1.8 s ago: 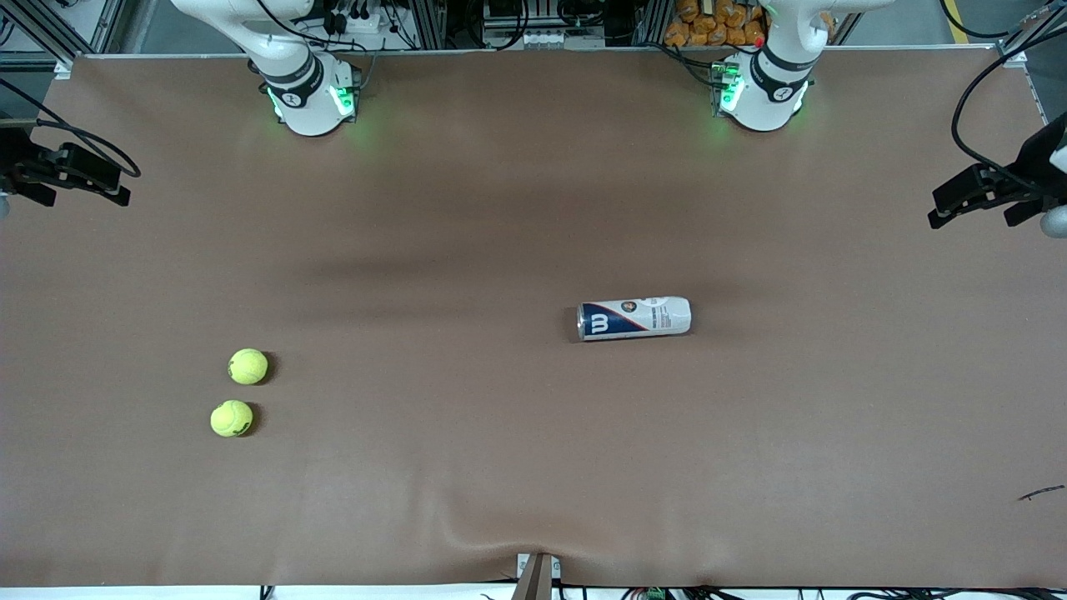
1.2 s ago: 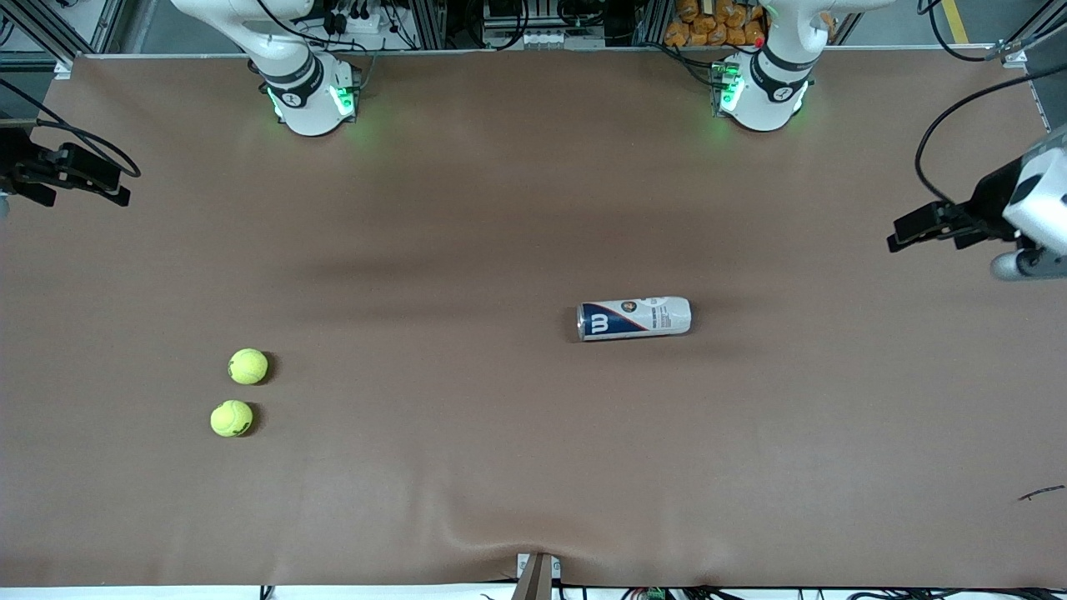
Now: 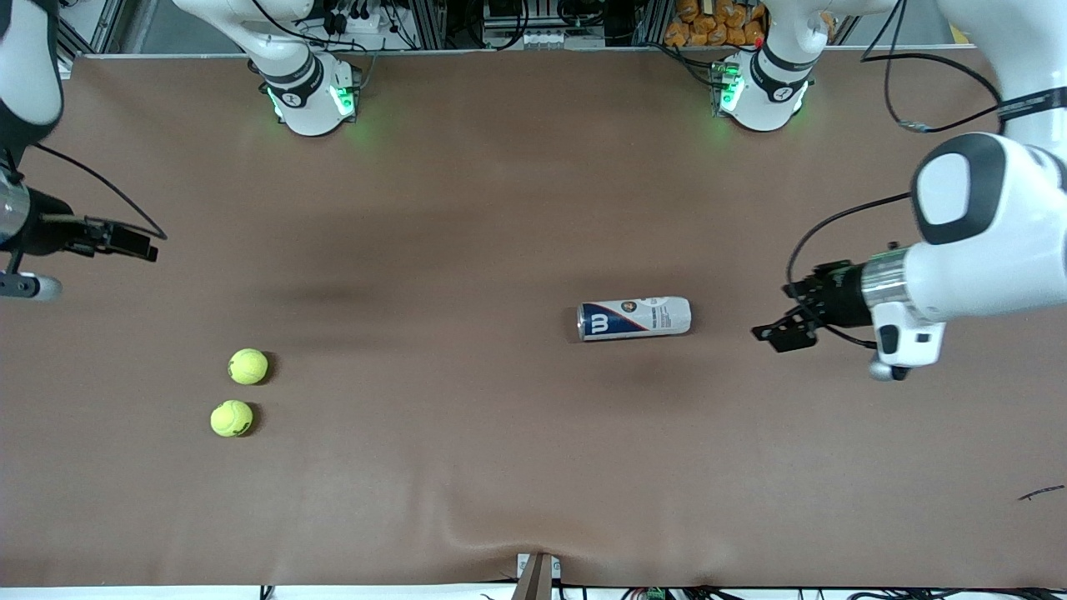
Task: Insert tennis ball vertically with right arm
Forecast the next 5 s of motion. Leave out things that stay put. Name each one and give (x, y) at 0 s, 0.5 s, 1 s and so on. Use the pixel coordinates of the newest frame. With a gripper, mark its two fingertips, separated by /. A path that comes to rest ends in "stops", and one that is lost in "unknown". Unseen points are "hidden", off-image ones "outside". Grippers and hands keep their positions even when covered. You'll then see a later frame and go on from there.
robot's left gripper: (755, 334)/(782, 294) (696, 348)/(715, 300) (636, 342)/(649, 295) (630, 347)/(639, 302) (642, 352)/(648, 306) (669, 357)/(670, 312) (676, 356)/(674, 310) (670, 345)/(669, 298) (663, 344)/(662, 298) (652, 338)/(650, 293) (649, 335)/(646, 292)
robot's right gripper: (97, 251)/(154, 255) (126, 272)/(179, 276) (135, 285)/(187, 288) (138, 285)/(189, 288) (139, 284)/(191, 288) (141, 283)/(192, 287) (148, 287)/(198, 291) (170, 302)/(217, 311) (195, 325)/(239, 333) (159, 311)/(208, 320) (115, 244)/(172, 252)

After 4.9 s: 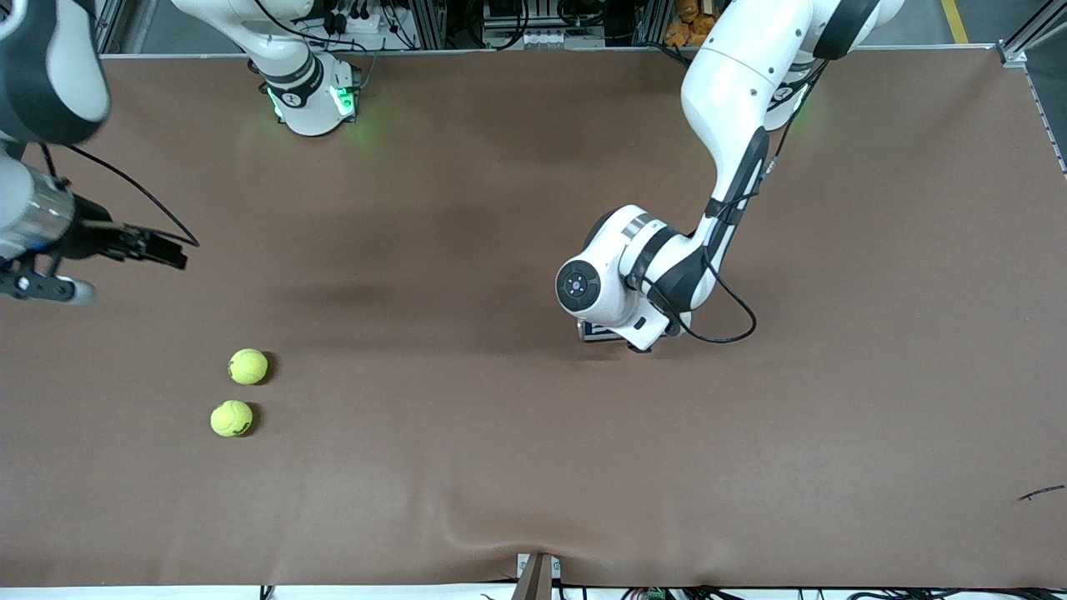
white and blue tennis ball can: (634, 318) (634, 318) (634, 318) (627, 325) (605, 340) (559, 353) (526, 358) (521, 363) (521, 353) (499, 326) (488, 310)
yellow tennis ball: (248, 367) (248, 367) (248, 367) (248, 367) (248, 367) (248, 367) (248, 367) (246, 367) (244, 367) (240, 368) (217, 352)
robot's left gripper: (650, 336)/(647, 292) (646, 334)/(643, 291) (644, 331)/(643, 302) (642, 342)/(645, 321) (616, 361)/(622, 339) (565, 380)/(569, 356) (529, 390)/(529, 361) (514, 399)/(509, 368) (518, 383)/(511, 355) (492, 349)/(484, 324) (490, 331)/(484, 308)
robot's right gripper: (126, 255)/(182, 262) (95, 221)/(157, 227) (69, 197)/(136, 199) (52, 195)/(119, 198) (84, 228)/(145, 232) (147, 316)/(198, 320) (191, 351)/(236, 356) (211, 356)/(253, 363) (221, 361)/(262, 368) (230, 366)/(261, 372) (206, 355)/(238, 360)

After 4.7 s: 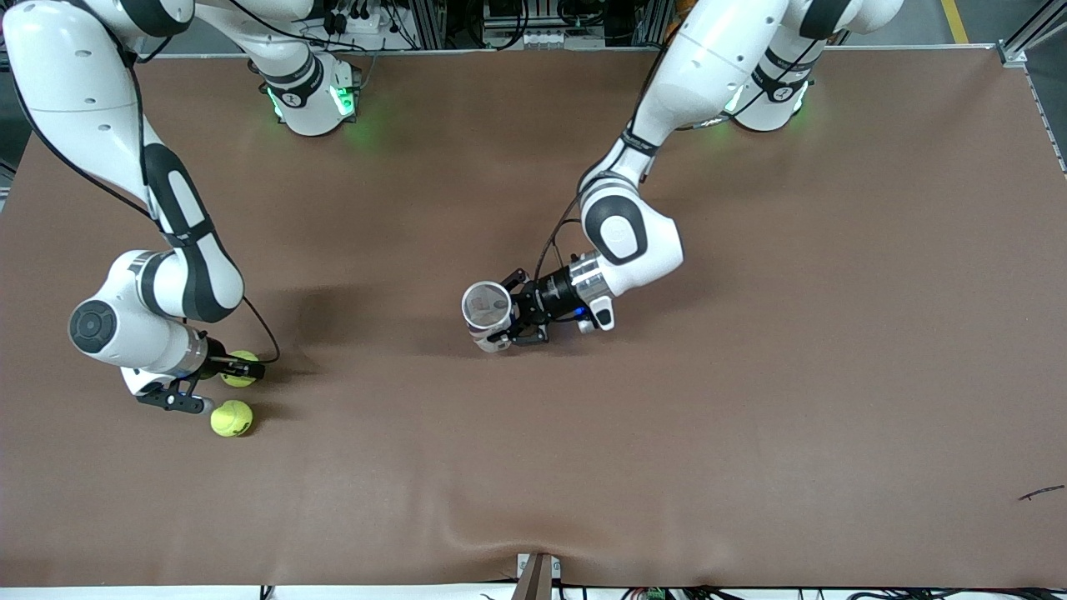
yellow tennis ball: (238, 368) (219, 343) (320, 305) (418, 275) (465, 281) (476, 294) (481, 297) (485, 301) (490, 309) stops
robot's right gripper: (229, 367)/(258, 373) (200, 344)/(234, 348) (298, 302)/(335, 308) (403, 265)/(440, 277) (464, 267)/(498, 281) (457, 279)/(494, 296) (456, 280)/(503, 301) (455, 282)/(502, 304) (288, 348)/(332, 375) (199, 411)/(243, 424) (199, 425)/(244, 435)

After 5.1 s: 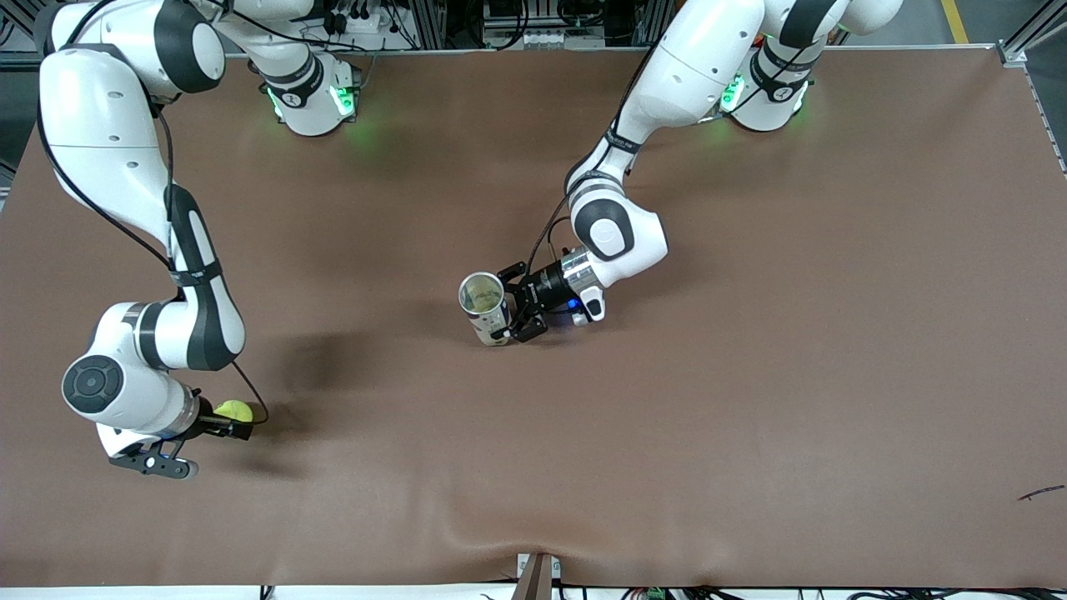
yellow tennis ball: (232, 418) (231, 419) (243, 414) (318, 370) (436, 291) (471, 284) (481, 289) (488, 296) (488, 304) (494, 307) (496, 310)
robot's right gripper: (196, 424)/(242, 434) (204, 412)/(248, 422) (218, 417)/(249, 424) (308, 359)/(342, 370) (434, 271)/(467, 288) (457, 264)/(489, 281) (472, 267)/(502, 284) (464, 270)/(507, 295) (452, 281)/(495, 308) (349, 303)/(398, 325) (227, 324)/(280, 335)

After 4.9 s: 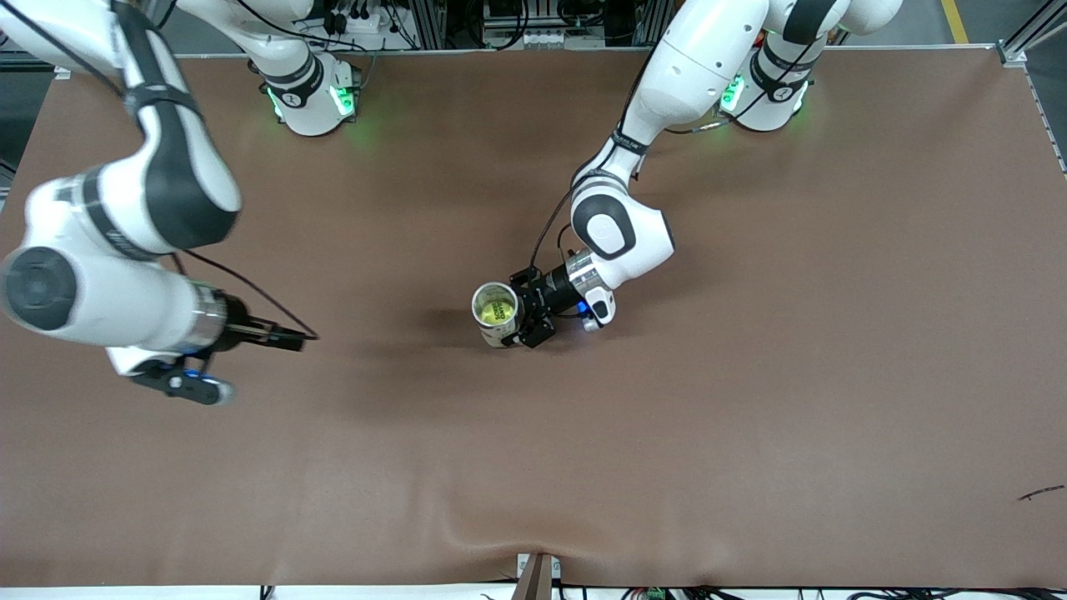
robot's left gripper: (504, 343)/(496, 305) (502, 338)/(494, 300) (509, 332)/(500, 295) (516, 330)/(507, 292) (541, 338)/(532, 300) (559, 353)/(555, 315) (603, 364)/(608, 324) (657, 375)/(671, 338) (723, 388)/(744, 353) (829, 380)/(864, 354) (897, 314)/(949, 290)
robot's right gripper: (252, 325)/(303, 340) (162, 301)/(218, 303) (69, 262)/(134, 258) (28, 207)/(99, 202) (46, 196)/(114, 193) (18, 182)/(84, 181) (30, 180)/(95, 180) (30, 182)/(96, 178) (23, 183)/(89, 184) (12, 189)/(81, 192) (8, 191)/(78, 193)

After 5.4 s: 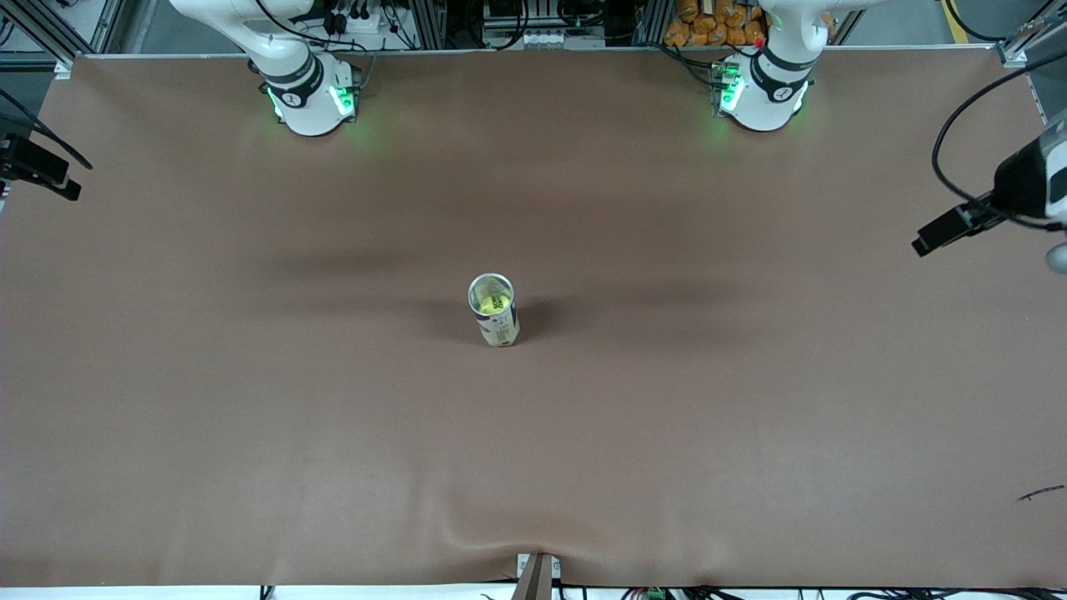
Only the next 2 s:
robot's left gripper: (920, 250)/(977, 225) (953, 234)/(1008, 206) (962, 240)/(1020, 217) (978, 239)/(1044, 228) (935, 236)/(1005, 230)

